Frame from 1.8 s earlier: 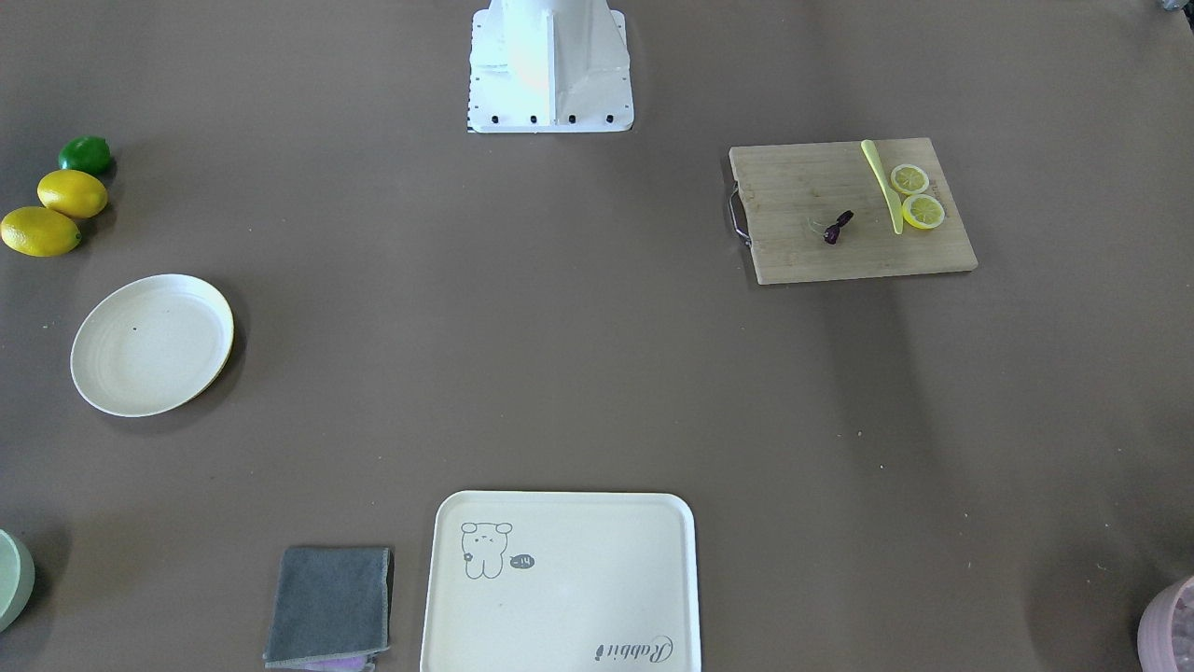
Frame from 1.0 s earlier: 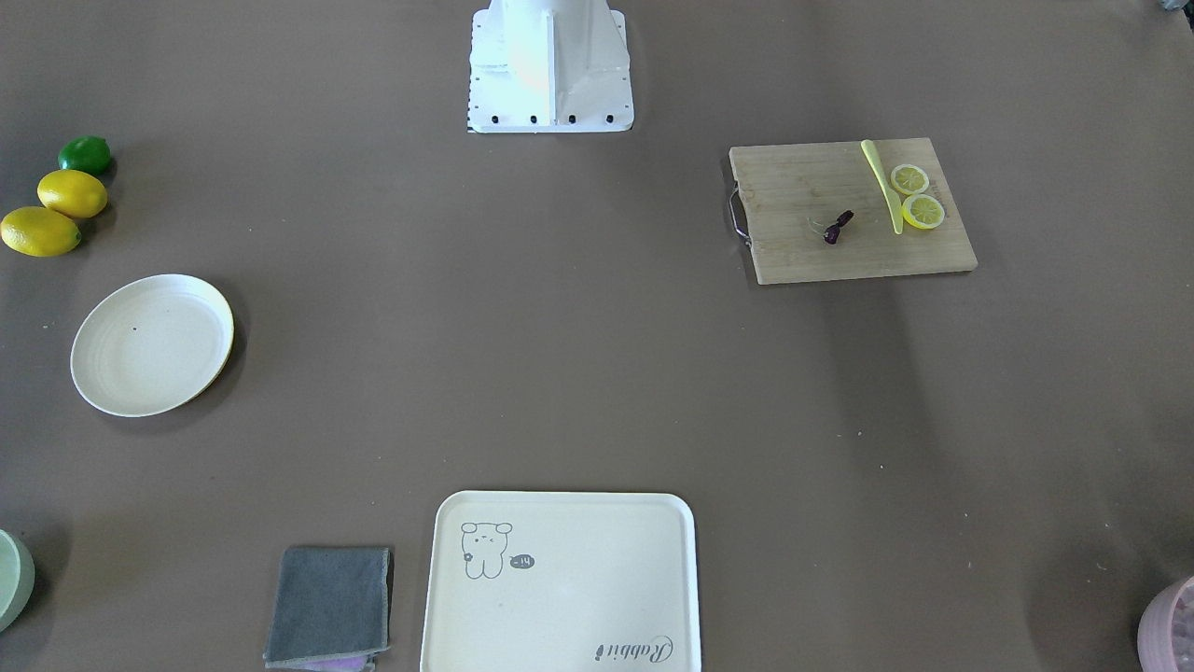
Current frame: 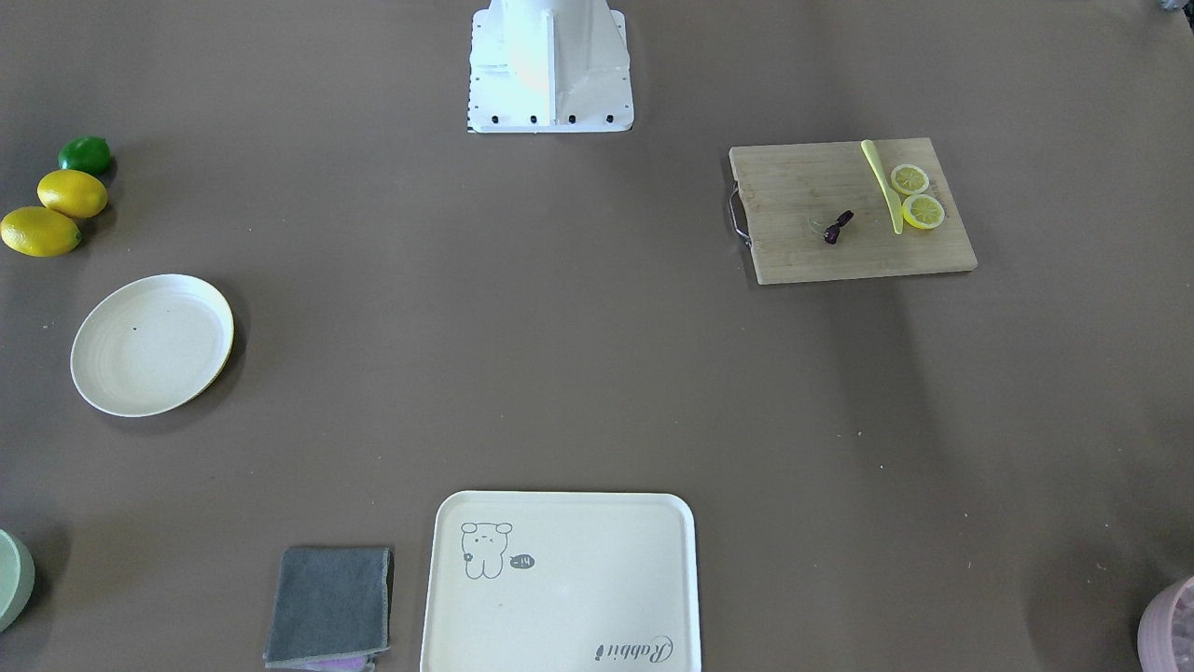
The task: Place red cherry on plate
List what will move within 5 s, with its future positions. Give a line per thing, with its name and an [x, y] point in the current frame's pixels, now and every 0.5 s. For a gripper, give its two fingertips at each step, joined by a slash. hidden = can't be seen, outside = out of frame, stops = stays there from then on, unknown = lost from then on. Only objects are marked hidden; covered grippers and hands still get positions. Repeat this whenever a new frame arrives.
round white plate: [153, 345] [153, 345] [153, 345] [153, 345] [153, 345] [153, 345] [153, 345] [153, 345] [157, 345] [177, 343] [220, 342]
robot's right gripper: outside outside outside outside outside outside [50, 337]/outside [109, 343]/[43, 359] [123, 343]/[68, 357] [111, 356]/[105, 358] [121, 351]/[117, 352]

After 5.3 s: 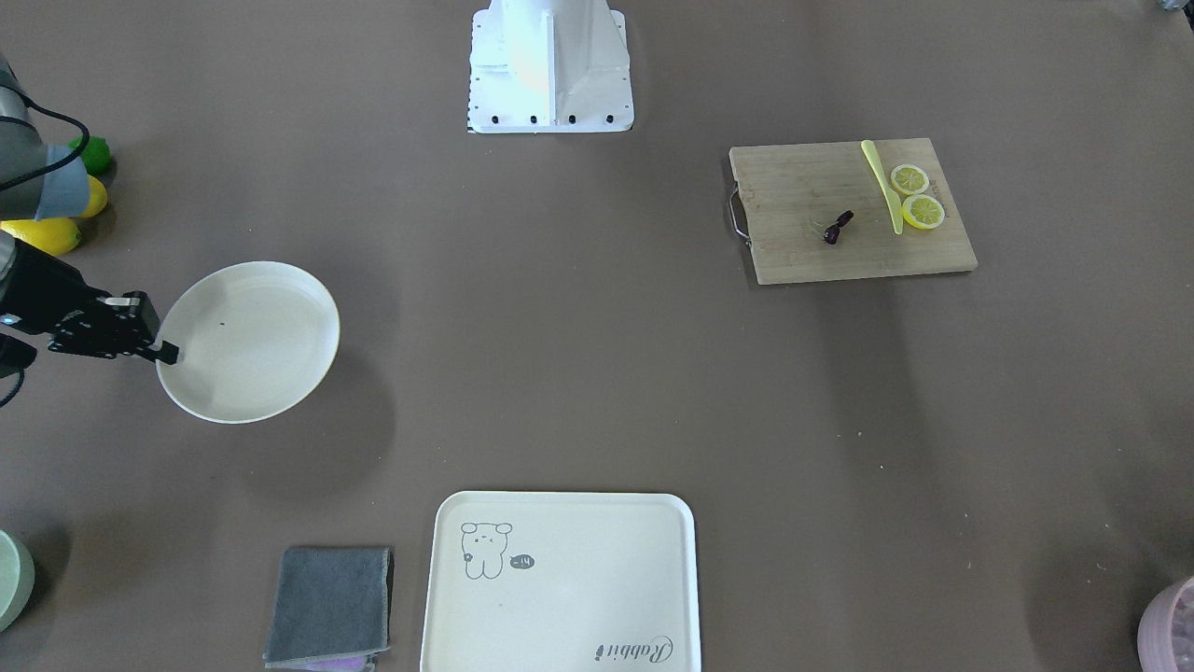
round white plate: [248, 342] [454, 333] [504, 325] [538, 317] [571, 309] stops
robot's left gripper: outside outside outside outside outside outside/[1161, 293] [1062, 260]/[1002, 237] [959, 250]/[899, 226] [887, 234]/[832, 208] [869, 229]/[820, 204] [863, 229]/[829, 212]
robot's right gripper: [179, 358]/[176, 359] [387, 346]/[384, 347] [482, 321]/[479, 322] [509, 309]/[506, 310] [521, 308]/[492, 314] [497, 322]/[436, 333] [393, 360]/[329, 372] [333, 385]/[266, 397] [318, 389]/[252, 400] [309, 391]/[243, 401] [307, 390]/[241, 400]

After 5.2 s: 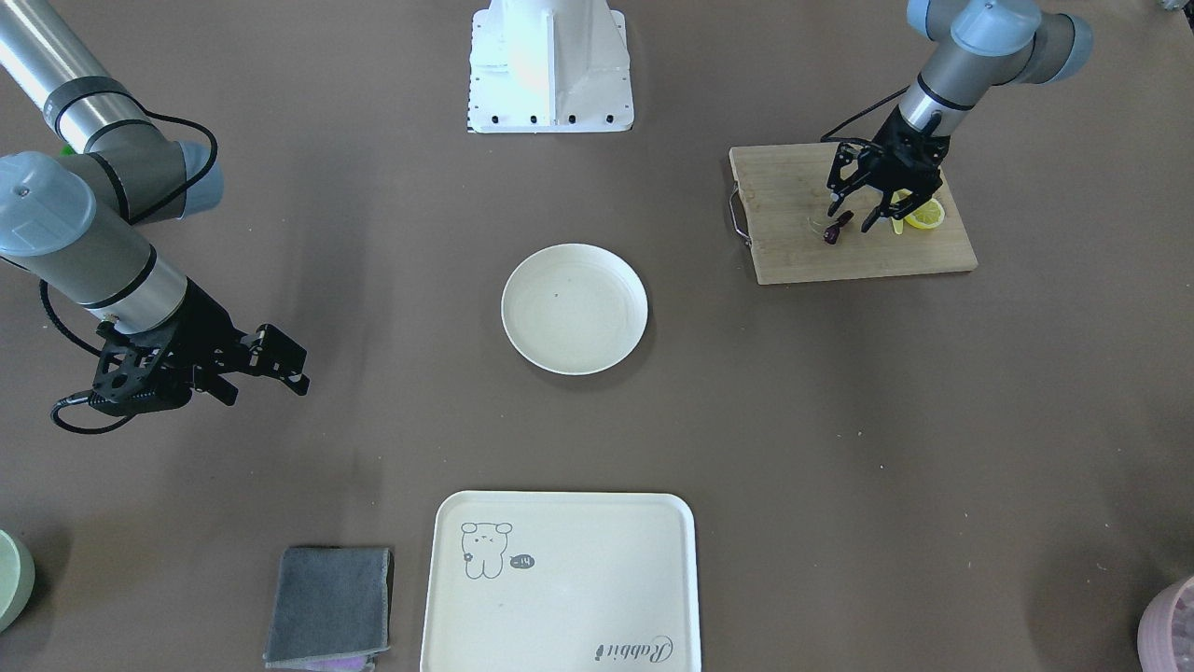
dark red cherry pair: [838, 228] [836, 230] [834, 233] [801, 242] [684, 269] [599, 291] [573, 306] stops
robot's left gripper: [861, 229]/[831, 214] [846, 225]/[839, 222] [845, 221]/[840, 218] [824, 230]/[820, 227] [693, 260]/[688, 257] [592, 280]/[587, 277] [581, 290]/[571, 285] [622, 292]/[565, 267] [792, 344]/[723, 329] [948, 372]/[876, 365] [1118, 365]/[1041, 365]
robot's right gripper: [305, 389]/[239, 399] [302, 389]/[237, 398] [300, 388]/[234, 398] [297, 386]/[232, 396] [296, 385]/[230, 395] [290, 386]/[224, 395] [289, 385]/[224, 394] [282, 388]/[216, 396] [168, 411]/[91, 419] outside outside

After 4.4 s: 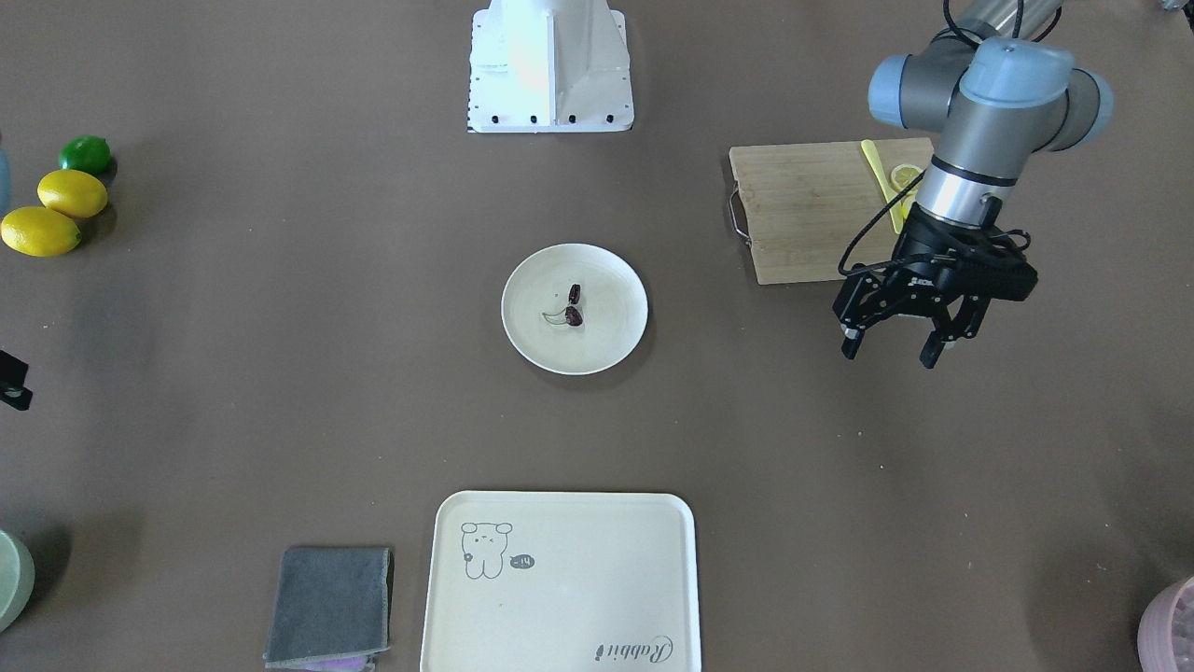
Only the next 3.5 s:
robot's left gripper: [921, 366]/[849, 357] [1063, 374]/[987, 374] outside outside stops
robot's right gripper: [29, 403]/outside outside outside outside outside outside stops

